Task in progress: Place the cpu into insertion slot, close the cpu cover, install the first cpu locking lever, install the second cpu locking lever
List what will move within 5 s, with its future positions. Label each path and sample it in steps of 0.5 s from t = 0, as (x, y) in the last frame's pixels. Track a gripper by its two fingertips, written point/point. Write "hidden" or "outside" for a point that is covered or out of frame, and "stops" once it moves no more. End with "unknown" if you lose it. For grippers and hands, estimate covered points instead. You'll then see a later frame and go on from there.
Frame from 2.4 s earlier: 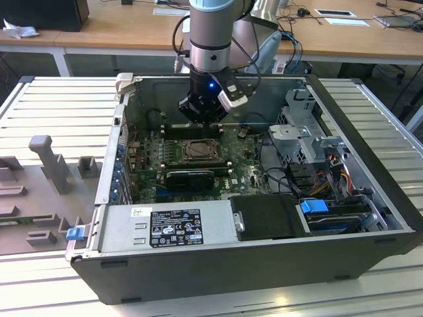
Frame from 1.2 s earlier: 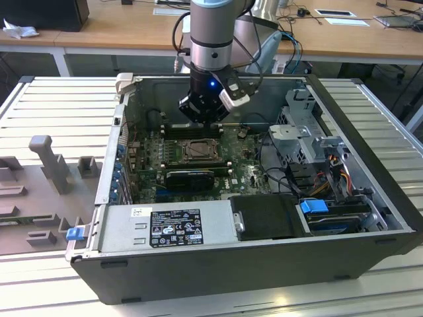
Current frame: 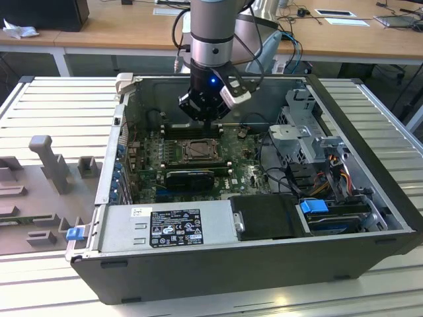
gripper: (207, 133)/(207, 133) (207, 135)/(207, 135) (207, 135)/(207, 135) (207, 137)/(207, 137) (207, 137)/(207, 137) (207, 137)/(207, 137) (208, 136)/(208, 136) (208, 139)/(208, 139) (208, 142)/(208, 142) stops

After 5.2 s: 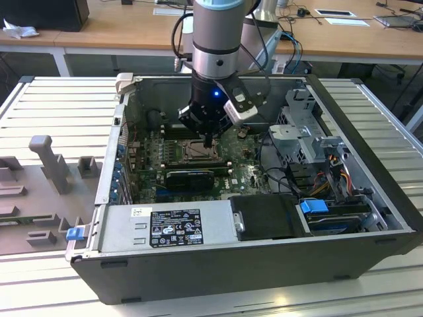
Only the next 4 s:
gripper: (208, 147)/(208, 147) (202, 153)/(202, 153) (193, 156)/(193, 156) (192, 160)/(192, 160) (188, 162)/(188, 162) (185, 163)/(185, 163) (182, 163)/(182, 163) stops

